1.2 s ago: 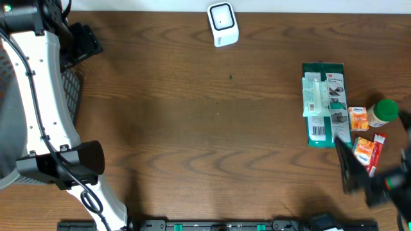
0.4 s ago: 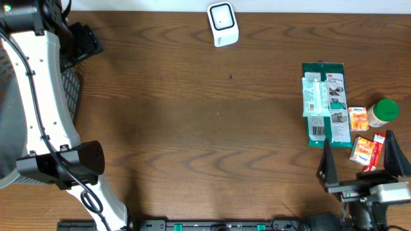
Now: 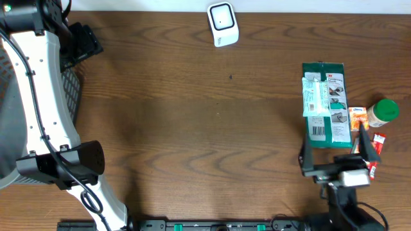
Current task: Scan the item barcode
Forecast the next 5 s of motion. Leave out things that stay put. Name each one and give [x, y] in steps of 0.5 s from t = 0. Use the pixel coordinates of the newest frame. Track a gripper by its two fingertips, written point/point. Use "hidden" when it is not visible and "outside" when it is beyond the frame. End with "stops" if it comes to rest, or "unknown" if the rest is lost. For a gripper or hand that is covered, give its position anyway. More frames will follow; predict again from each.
robot's left gripper: [66, 69]/[94, 54] [66, 69]/[94, 54] [66, 69]/[94, 54] [66, 69]/[94, 54] [66, 69]/[94, 54] [66, 69]/[94, 54] [37, 73]/[72, 52] [50, 148]/[85, 126] [52, 133]/[84, 115] [47, 133]/[82, 127] [70, 124]/[101, 120]
robot's right gripper: [304, 129]/[353, 121] [288, 129]/[328, 120] [282, 137]/[317, 127] stops

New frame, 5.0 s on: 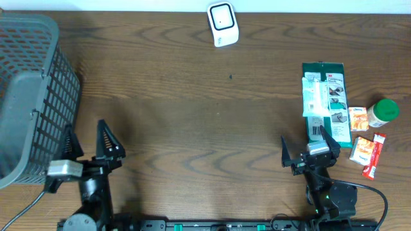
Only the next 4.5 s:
robot's left gripper: [70, 124]/[101, 120] [94, 129]/[119, 123] [99, 135]/[126, 129] stops

